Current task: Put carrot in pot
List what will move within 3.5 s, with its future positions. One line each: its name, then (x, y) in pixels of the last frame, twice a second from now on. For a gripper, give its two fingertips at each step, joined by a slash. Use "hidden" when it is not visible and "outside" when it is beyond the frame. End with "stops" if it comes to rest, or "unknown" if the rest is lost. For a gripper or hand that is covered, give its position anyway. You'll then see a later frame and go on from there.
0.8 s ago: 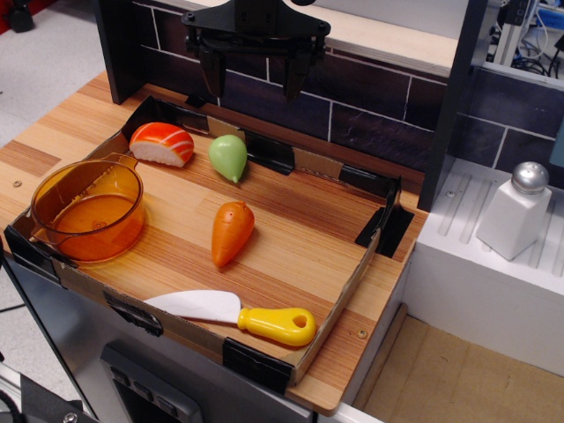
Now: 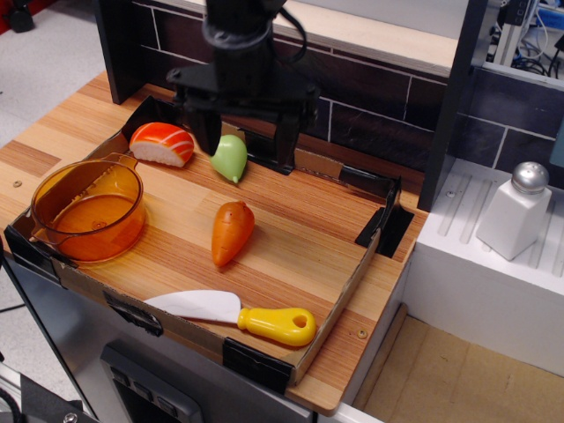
orange toy carrot: (232, 232) (232, 232) (233, 232) (218, 221) (145, 161) (90, 162) (102, 206) (81, 200)
black robot gripper: (210, 155)/(282, 163) (197, 195)/(266, 209) (206, 224)/(263, 236) (196, 224)/(247, 234) (122, 162)/(177, 173) (70, 163)/(124, 176) (57, 155)/(127, 167) (89, 66)/(166, 71)

